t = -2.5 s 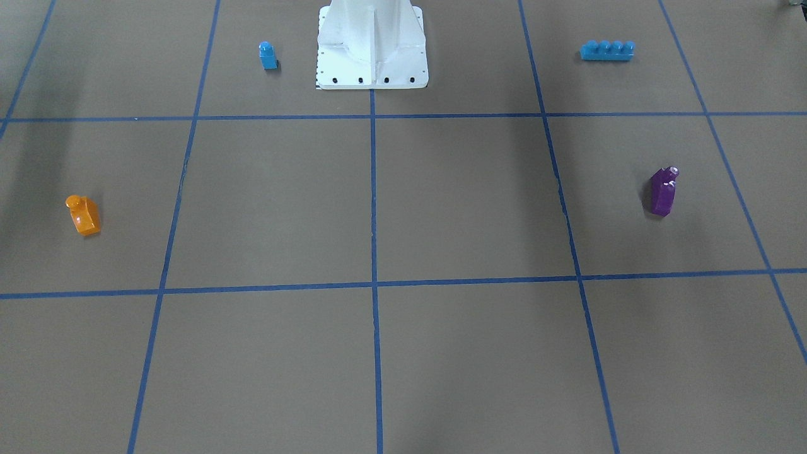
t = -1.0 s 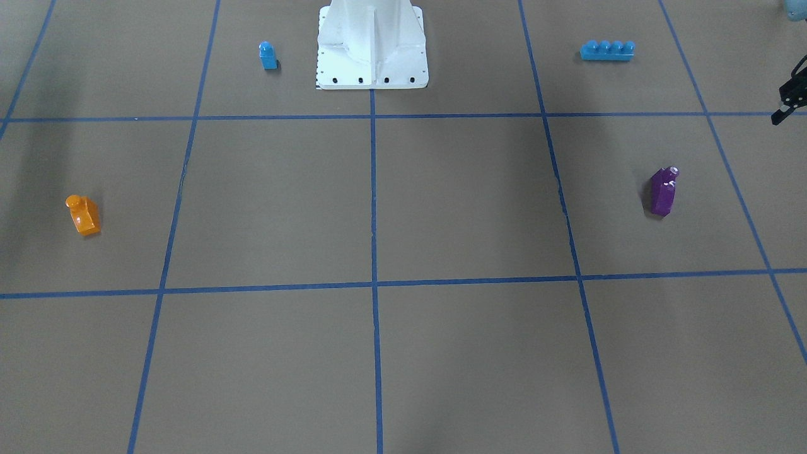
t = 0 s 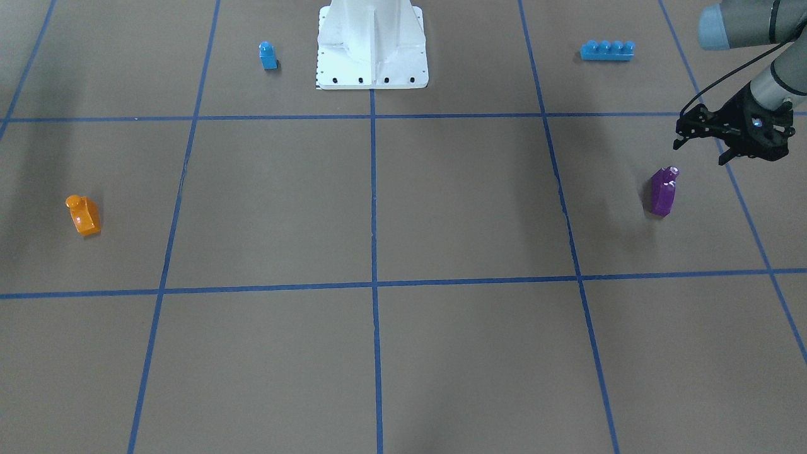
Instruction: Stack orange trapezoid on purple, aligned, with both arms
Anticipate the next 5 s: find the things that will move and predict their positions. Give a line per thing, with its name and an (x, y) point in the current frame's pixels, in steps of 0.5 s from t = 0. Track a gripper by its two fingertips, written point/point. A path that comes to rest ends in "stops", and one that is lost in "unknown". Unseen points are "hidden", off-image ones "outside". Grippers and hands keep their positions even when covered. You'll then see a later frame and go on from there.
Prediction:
purple trapezoid block: (663, 190) (663, 190) (657, 193) (649, 195) (563, 192) (477, 188) (408, 188) (379, 196) (366, 200) stops
robot's left gripper: (717, 163)/(675, 148) (689, 178)/(650, 165) (675, 182)/(644, 172) (655, 185)/(640, 180) (593, 188)/(579, 183) (487, 178)/(473, 173) (403, 177)/(389, 173) (384, 190)/(369, 185) (380, 195)/(359, 188) (392, 197)/(353, 184) (425, 180)/(382, 166)

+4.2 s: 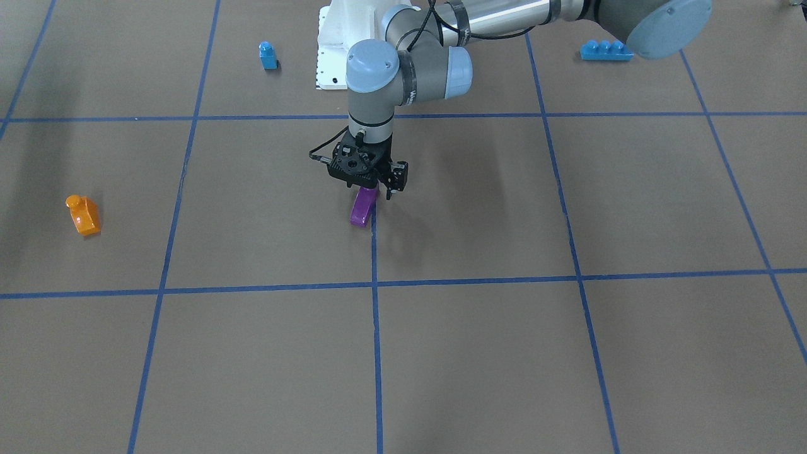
orange trapezoid block: (83, 216) (83, 216) (83, 216) (83, 216) (83, 216) (85, 216) (87, 216) (96, 215) (136, 213) (176, 210) (221, 206)
robot's left gripper: (386, 196)/(355, 186) (398, 198)/(357, 184) (474, 161)/(430, 145) (616, 148)/(570, 123) (675, 143)/(629, 114) (676, 143)/(630, 114) (675, 144)/(629, 116) (674, 145)/(628, 116) (684, 143)/(638, 116) (765, 135)/(712, 116) outside/(768, 105)
robot's right gripper: outside outside outside (13, 157)/outside (54, 173)/(2, 183) (92, 192)/(45, 203) (98, 198)/(61, 206) (94, 205)/(77, 209) (106, 208)/(89, 211) (148, 205)/(131, 203) (234, 197)/(218, 193)

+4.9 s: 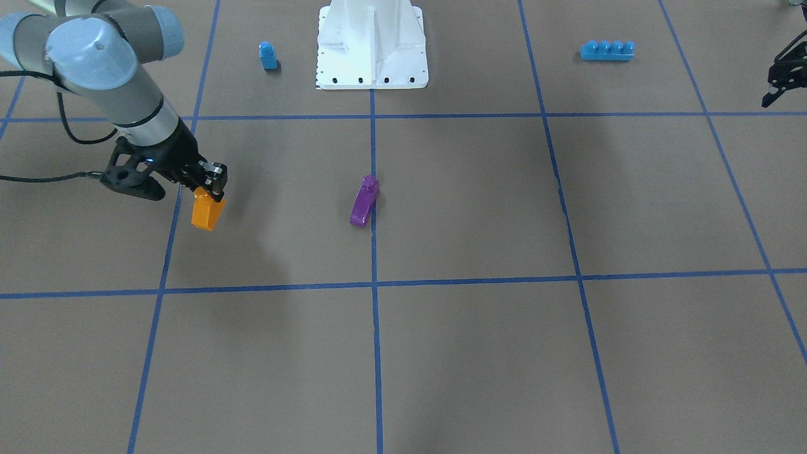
orange trapezoid block: (208, 208) (275, 197) (341, 186) (356, 182) stops
robot's right gripper: (214, 200)/(198, 197) (305, 180)/(289, 176) (361, 180)/(346, 175) (369, 176)/(354, 171) stops

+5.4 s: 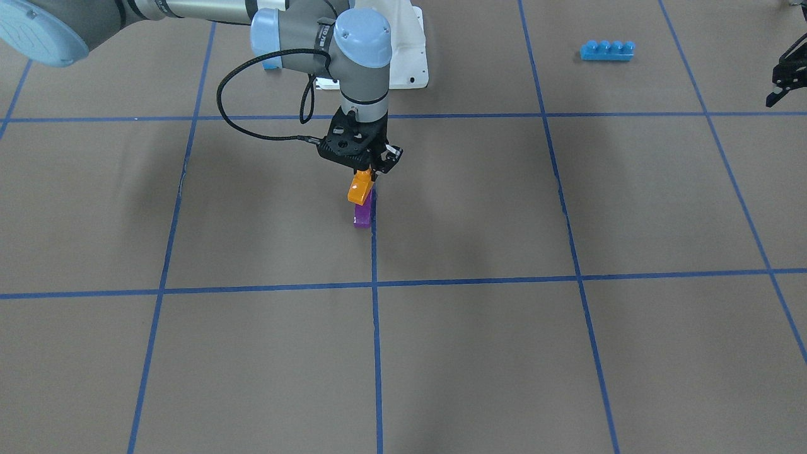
robot's left gripper: outside/(769, 105) outside/(769, 105) outside/(774, 105) outside outside stops
robot's right gripper: (373, 182)/(358, 177) (383, 184)/(345, 171) (371, 193)/(328, 180) (277, 198)/(227, 189) (98, 203)/(37, 203) outside outside outside outside outside outside

